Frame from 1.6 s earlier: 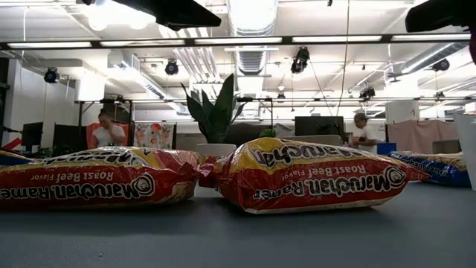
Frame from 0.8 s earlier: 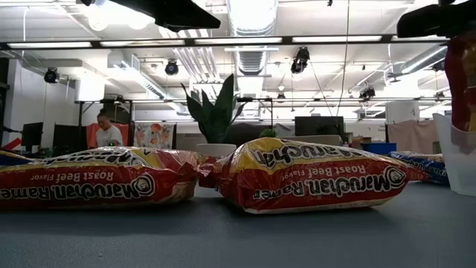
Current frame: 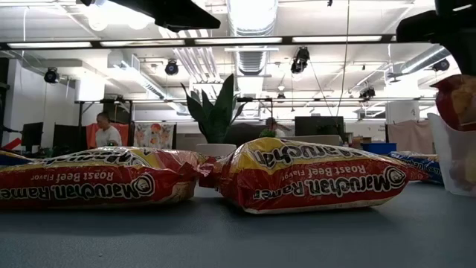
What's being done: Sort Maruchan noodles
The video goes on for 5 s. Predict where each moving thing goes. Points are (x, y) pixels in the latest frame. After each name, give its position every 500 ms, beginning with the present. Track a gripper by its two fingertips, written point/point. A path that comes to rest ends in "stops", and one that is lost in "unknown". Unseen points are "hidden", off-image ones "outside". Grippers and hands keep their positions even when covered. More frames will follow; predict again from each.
robot's left gripper: (218, 26)/(218, 26) (218, 26)/(218, 26) (215, 34)/(215, 34) (190, 75)/(190, 75) (156, 88)/(156, 88) (99, 124)/(104, 126) (97, 141)/(101, 150) (90, 151)/(95, 161) (88, 161)/(92, 169) (103, 161)/(103, 162) (129, 138)/(129, 138)
robot's right gripper: outside outside/(467, 67) (389, 21)/(373, 26) outside/(330, 3) outside outside/(322, 2) outside stops

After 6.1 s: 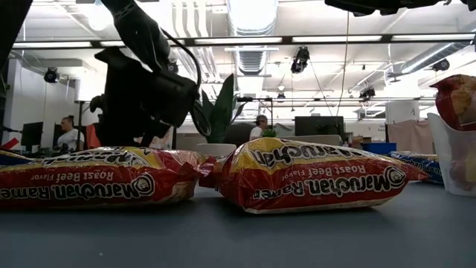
blue ramen packet: hidden hidden hidden hidden hidden (93, 159) (98, 159) (106, 160) hidden hidden hidden
robot's left gripper: (111, 161)/(115, 175) (111, 163)/(113, 171) (112, 166)/(113, 169) (112, 166)/(113, 169) (112, 166)/(113, 169) (113, 167)/(113, 168) (116, 164)/(116, 164) (148, 169)/(147, 169) (164, 159)/(164, 159) (167, 148)/(163, 150) (168, 124)/(159, 127)

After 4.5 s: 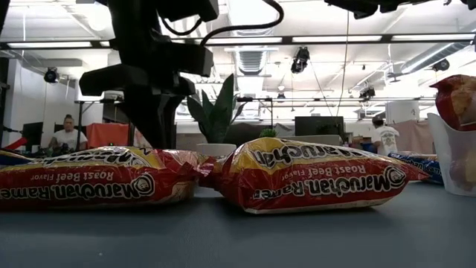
blue ramen packet: hidden hidden hidden hidden hidden (171, 154) (172, 153) (174, 147) (179, 135) (197, 109) (224, 76)
robot's left gripper: (167, 148)/(163, 150) (168, 124)/(159, 127) (137, 134)/(137, 134) (134, 155)/(134, 155) (136, 177)/(136, 177) (140, 187)/(140, 187) (142, 184)/(142, 184) (145, 181)/(145, 181) (148, 148)/(144, 150) (161, 78)/(157, 76) (174, 50)/(174, 47)
robot's right gripper: outside outside (271, 11)/(275, 30) (234, 79)/(248, 95) (206, 112)/(226, 128) (182, 122)/(214, 147) (159, 144)/(189, 169) (164, 151)/(182, 165) (167, 135)/(175, 142) (198, 90)/(202, 96) (233, 59)/(236, 64)

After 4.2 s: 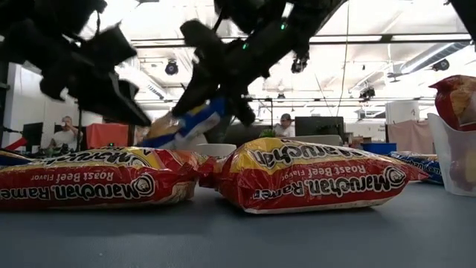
blue ramen packet: (181, 130) (208, 96) (235, 62) (263, 28) (263, 20) (263, 12) (250, 22) (237, 28) (235, 30) (233, 40) (231, 53)
robot's left gripper: (152, 123)/(146, 123) (168, 56)/(166, 53) (180, 52)/(180, 49) (193, 41)/(194, 33) (198, 51)/(200, 42) (201, 34)/(202, 19) (211, 34)/(207, 7) (229, 40)/(232, 21) (227, 44)/(229, 38) (218, 76)/(221, 73) (217, 79)/(219, 77)
robot's right gripper: (175, 113)/(182, 119) (213, 73)/(217, 80) (244, 44)/(245, 50) (258, 25)/(258, 29) (259, 8)/(258, 12) outside/(258, 4) (246, 20)/(245, 23) (234, 29)/(234, 31) (233, 26)/(233, 32) (235, 42)/(237, 52) (235, 41)/(235, 54)

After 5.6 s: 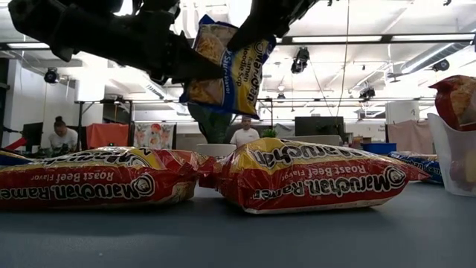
blue ramen packet: (228, 68) (231, 71) (261, 79) (298, 103) (312, 124) (312, 134) (313, 134) (311, 125) (309, 131) (307, 137) (306, 141)
robot's left gripper: (219, 75)/(222, 72) (219, 74)/(224, 68) (203, 46)/(206, 41) (180, 16)/(183, 11) stops
robot's right gripper: (229, 49)/(228, 54) (231, 51)/(230, 57) (258, 67)/(258, 71) (299, 89)/(302, 90) (305, 110)/(309, 111) (308, 126)/(312, 126) (303, 117)/(305, 118) (304, 106)/(304, 106) (300, 120)/(300, 120) (296, 131)/(296, 131) (296, 127)/(297, 125)

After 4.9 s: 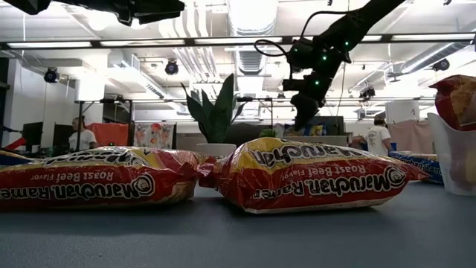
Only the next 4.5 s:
orange ramen packet: (232, 167) (232, 167) (232, 167) (232, 167) (232, 167) (235, 161) (237, 155) (240, 147) (242, 130) (248, 121)
robot's left gripper: (179, 13)/(183, 8) (177, 31)/(180, 23) (188, 88)/(190, 85) (235, 116)/(234, 124) (247, 151)/(245, 164) (249, 167)/(248, 178) (252, 160)/(252, 160) (256, 117)/(256, 117) (255, 97)/(255, 97) (248, 84)/(249, 85)
robot's right gripper: (296, 129)/(297, 128) (290, 106)/(293, 107) (285, 85)/(286, 88) (283, 66)/(283, 68) (286, 54)/(286, 55) (288, 60)/(287, 62) (277, 76)/(277, 80) (276, 102)/(272, 106) (255, 130)/(251, 126) (254, 121)/(254, 120)

